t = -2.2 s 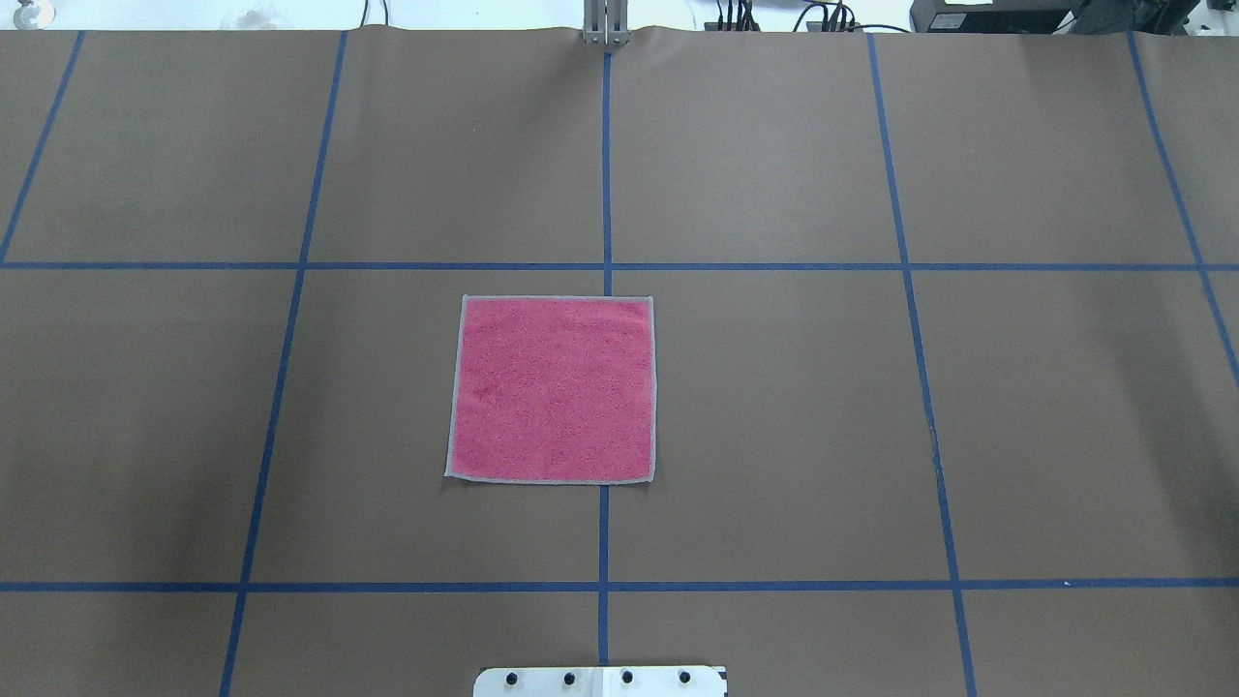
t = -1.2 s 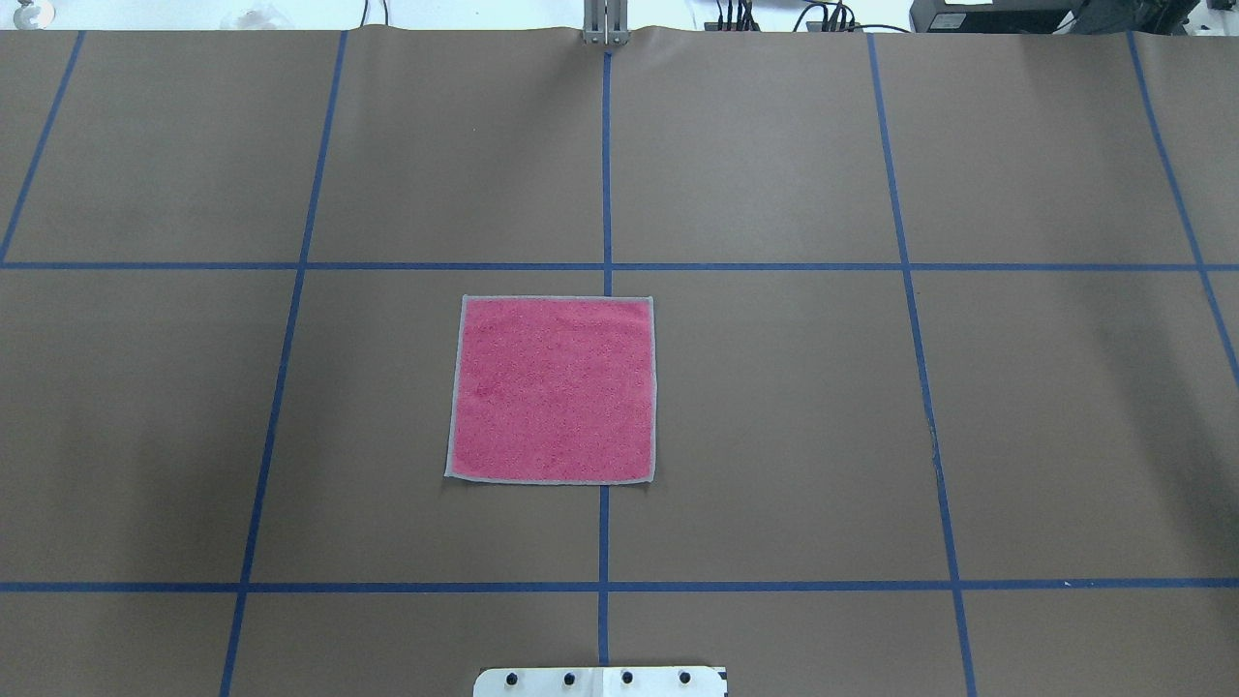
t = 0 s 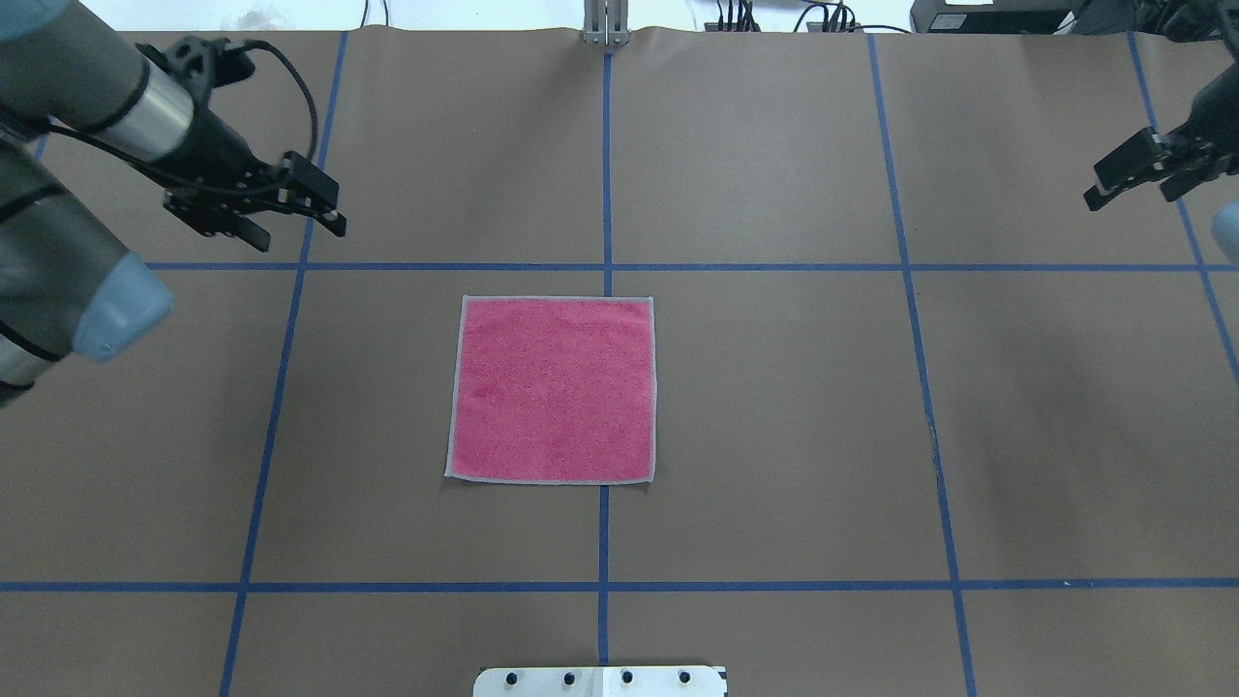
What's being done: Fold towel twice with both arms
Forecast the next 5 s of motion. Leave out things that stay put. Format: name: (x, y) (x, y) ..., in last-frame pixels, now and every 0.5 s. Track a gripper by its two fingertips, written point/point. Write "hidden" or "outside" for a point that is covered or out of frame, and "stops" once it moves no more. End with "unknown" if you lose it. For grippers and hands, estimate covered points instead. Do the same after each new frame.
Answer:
robot's left gripper: (308, 274)/(377, 256) (409, 361)/(472, 330) (421, 415)/(483, 385) (432, 452)/(494, 425) (444, 461)/(493, 440) (446, 462)/(486, 445) (450, 468)/(487, 453) (460, 468)/(477, 461) (466, 466)/(467, 466) (474, 466)/(475, 465) (478, 465)/(479, 464)
robot's right gripper: (1061, 209)/(1132, 202) (890, 245)/(955, 258) (790, 276)/(856, 298) (766, 287)/(832, 311) (764, 290)/(830, 314) (764, 289)/(830, 313) (761, 289)/(828, 313) (761, 289)/(828, 313) (758, 297)/(824, 320) (740, 326)/(807, 348) (690, 373)/(758, 393)

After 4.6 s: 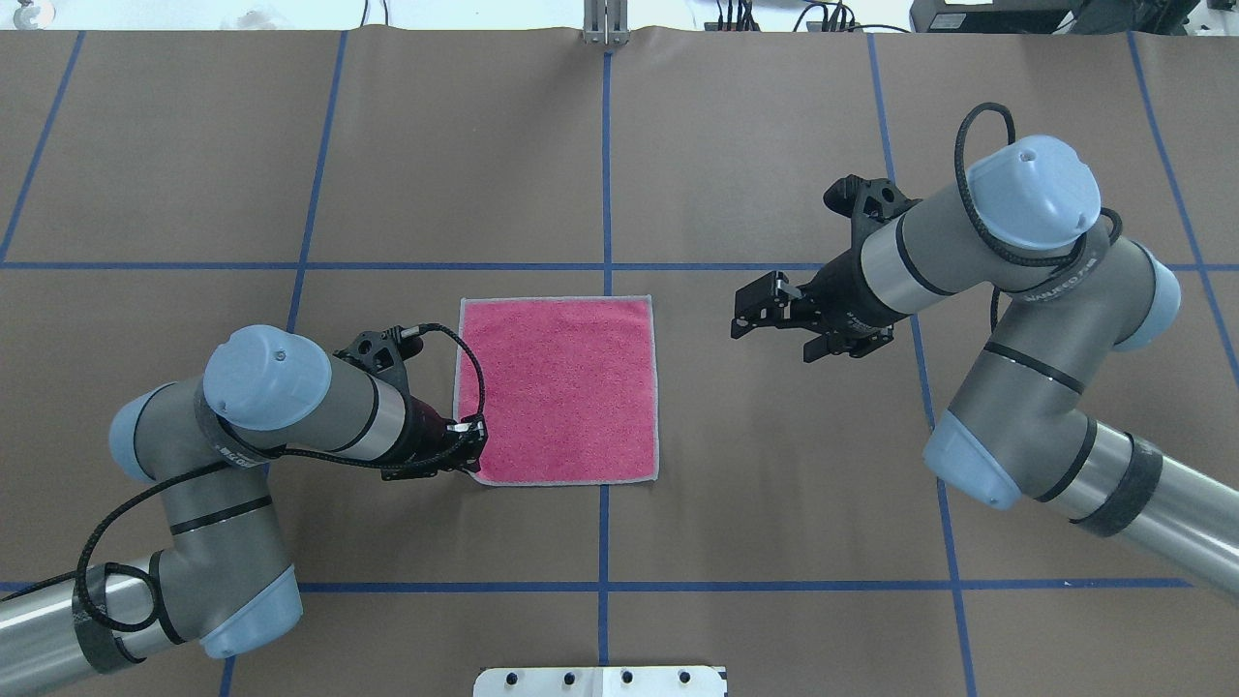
pink and grey towel: (558, 389) (559, 389) (560, 389) (560, 389) (560, 389) (560, 389) (560, 389) (559, 389) (558, 385) (557, 371) (556, 360)
robot's left gripper: (475, 465)/(476, 465) (478, 465)/(479, 464) (483, 463)/(484, 463) (486, 461)/(487, 461) (486, 460)/(487, 460) (485, 461)/(486, 460) (484, 461)/(485, 461) (486, 456)/(487, 456) (483, 439)/(484, 439) (486, 406)/(486, 405) (481, 380)/(482, 380)
robot's right gripper: (736, 330)/(803, 351) (685, 379)/(753, 399) (643, 427)/(711, 445) (629, 448)/(693, 463) (626, 455)/(683, 468) (628, 459)/(676, 470) (634, 463)/(661, 470) (643, 467)/(644, 467) (640, 446)/(640, 446) (637, 407)/(637, 407) (625, 372)/(625, 372)

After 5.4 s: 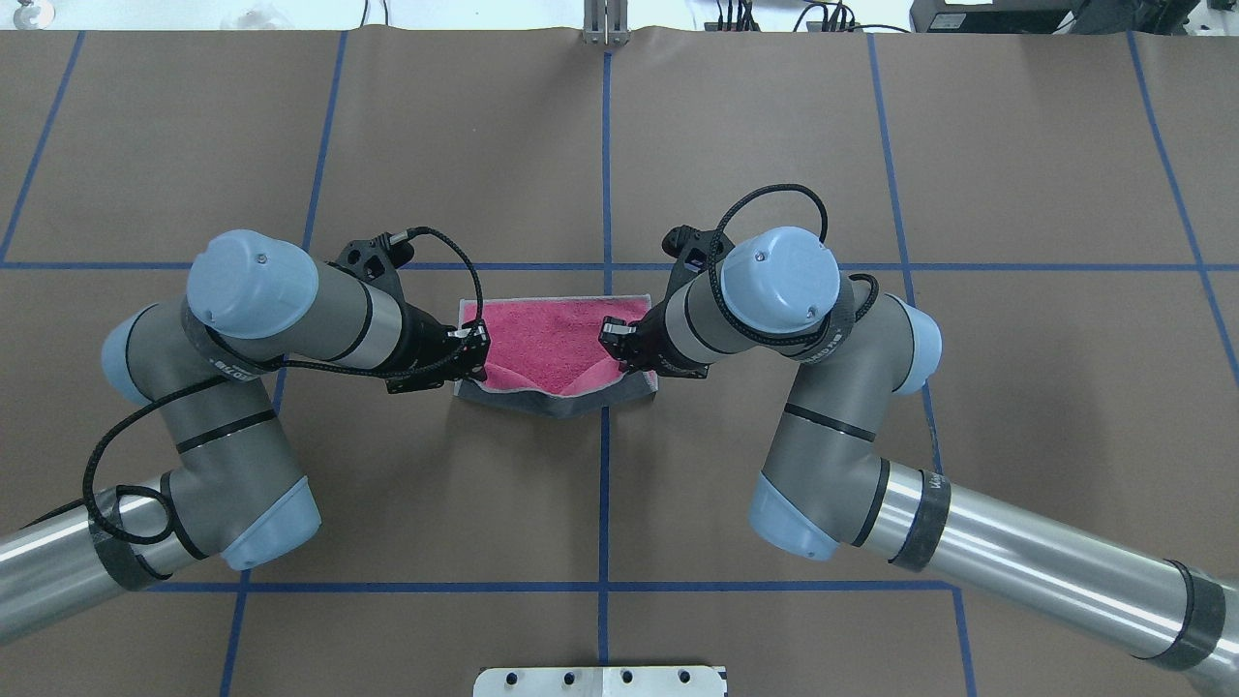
robot's left gripper: (486, 364)/(487, 363) (476, 347)/(476, 346) (469, 343)/(470, 342) (466, 343)/(466, 342) (463, 342)/(464, 341) (467, 344)/(467, 344) (454, 350)/(480, 336) (432, 355)/(491, 321) (451, 353)/(509, 316) (465, 352)/(522, 315) (483, 356)/(538, 319)
robot's right gripper: (632, 353)/(632, 353) (635, 345)/(635, 345) (640, 334)/(641, 334) (652, 314)/(653, 315) (653, 315)/(654, 315) (647, 313)/(647, 313) (633, 306)/(658, 316) (626, 280)/(687, 308) (656, 250)/(718, 279) (681, 232)/(743, 261) (696, 224)/(758, 253)

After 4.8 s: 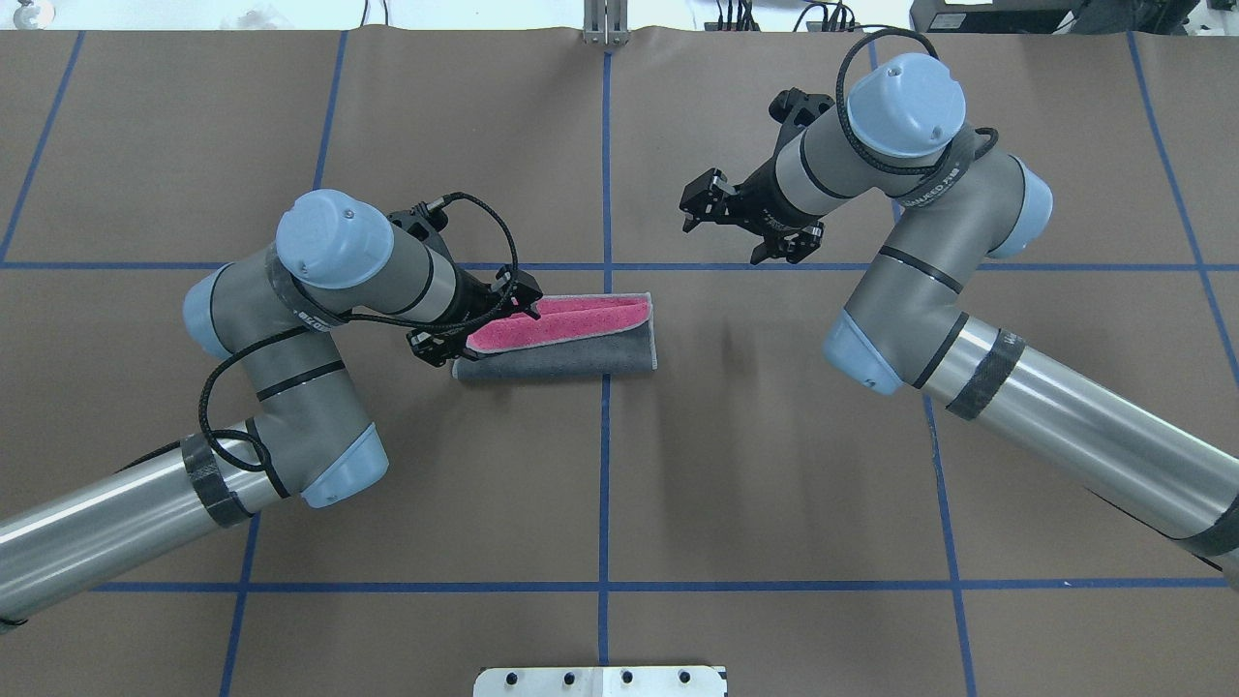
pink and grey towel: (556, 339) (556, 339) (556, 339) (556, 337) (556, 332) (556, 331) (556, 331) (556, 331) (554, 330) (552, 329) (534, 374)
robot's left gripper: (480, 355)/(536, 317) (484, 356)/(539, 319) (502, 338)/(557, 301) (503, 313)/(556, 275) (510, 278)/(562, 238) (481, 231)/(533, 188) (414, 202)/(466, 156) (401, 204)/(454, 159) (400, 204)/(452, 159) (393, 208)/(446, 166) (384, 199)/(437, 155)
robot's right gripper: (693, 225)/(755, 254) (698, 224)/(760, 253) (702, 224)/(764, 253) (703, 223)/(765, 251) (700, 225)/(762, 254) (678, 261)/(739, 294) (634, 310)/(695, 344) (617, 343)/(677, 373) (626, 352)/(661, 369) (646, 348)/(647, 348) (601, 388)/(602, 388)

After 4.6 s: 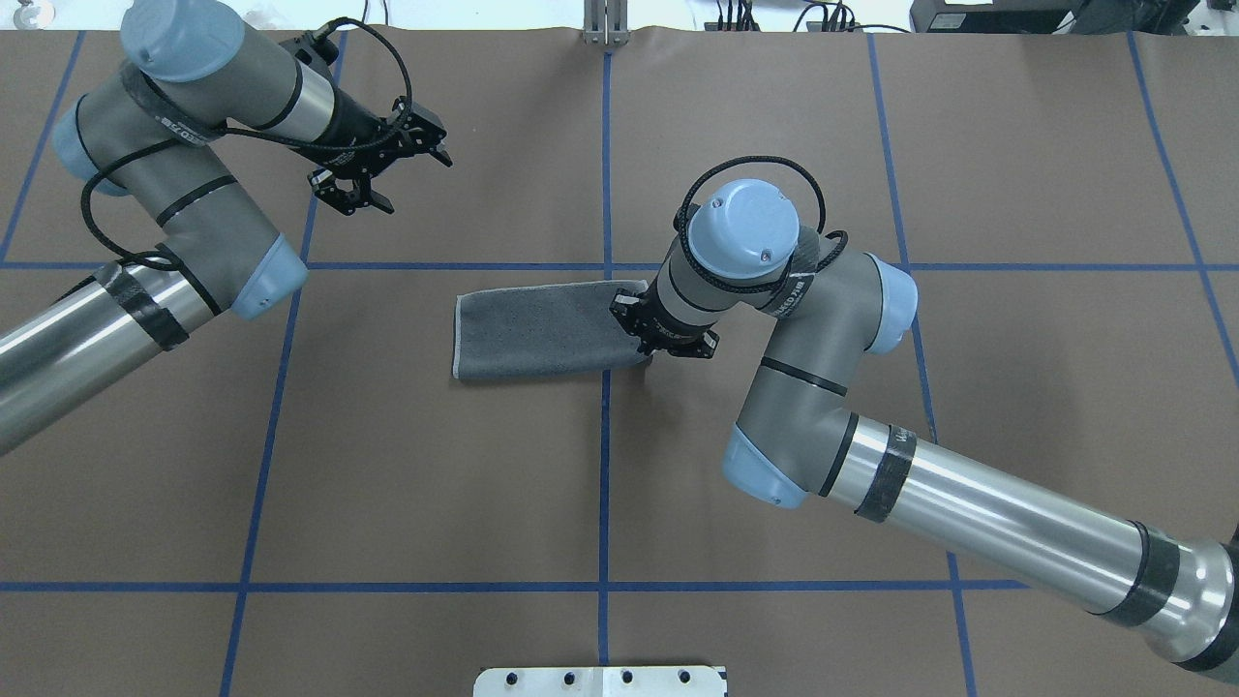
pink and grey towel: (552, 329) (532, 379) (512, 429) (492, 478) stops
robot's left gripper: (393, 208)/(446, 165) (383, 198)/(436, 154) (370, 194)/(422, 151) (360, 199)/(413, 158) (355, 205)/(408, 163) (302, 263)/(356, 217) (320, 414)/(378, 361) (379, 558)/(440, 505) (427, 590)/(488, 540) (431, 592)/(489, 545) (442, 593)/(485, 558)
robot's right gripper: (645, 348)/(646, 348) (592, 399)/(593, 400) (489, 514)/(490, 514) (437, 515)/(473, 524) (476, 397)/(551, 426) (622, 284)/(691, 312) (696, 263)/(765, 283) (703, 253)/(771, 273) stops

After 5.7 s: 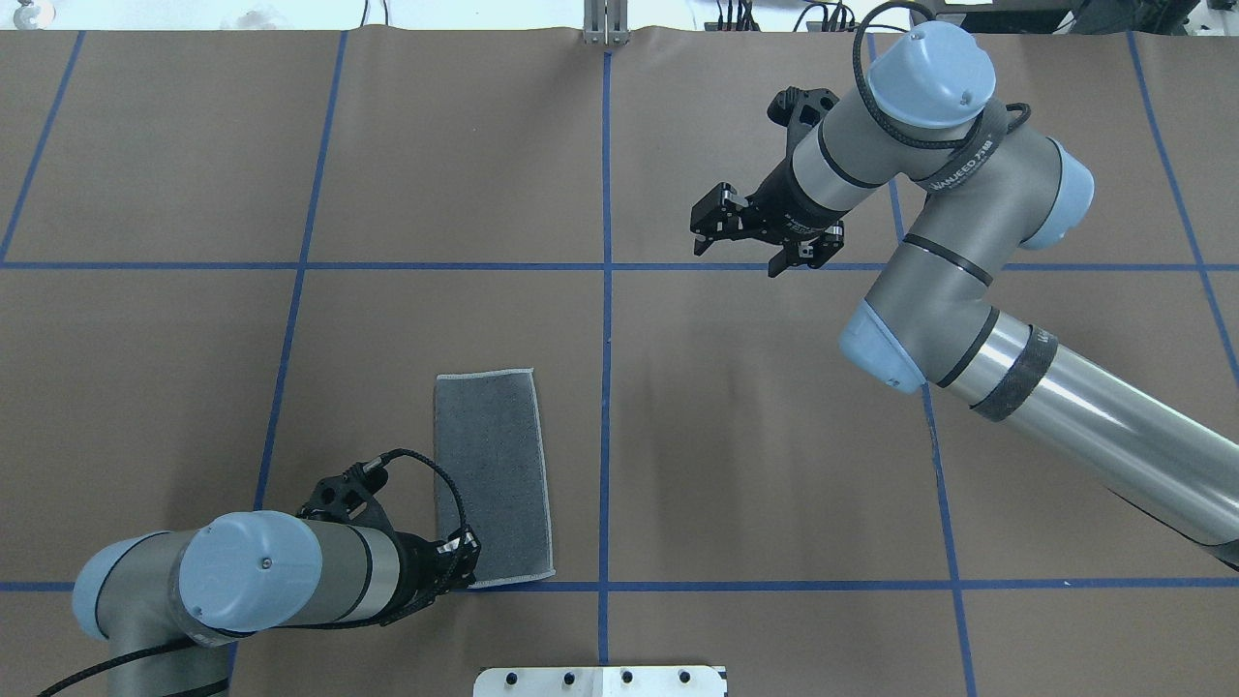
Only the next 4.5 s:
pink and grey towel: (492, 480) (499, 480) (495, 439) (483, 410) (477, 397) stops
robot's left gripper: (465, 580)/(473, 573) (496, 570)/(497, 569) (492, 455)/(493, 455) (468, 370)/(468, 370) (461, 358)/(463, 355) (408, 335)/(448, 284) (327, 268)/(381, 217) (178, 186)/(251, 157) outside/(80, 135) outside
robot's right gripper: (700, 249)/(768, 269) (700, 252)/(768, 272) (697, 252)/(765, 272) (695, 253)/(763, 273) (693, 255)/(761, 275) (692, 256)/(760, 275) (709, 243)/(777, 261) (822, 204)/(894, 207) (1020, 184)/(1091, 172) (1231, 190)/outside

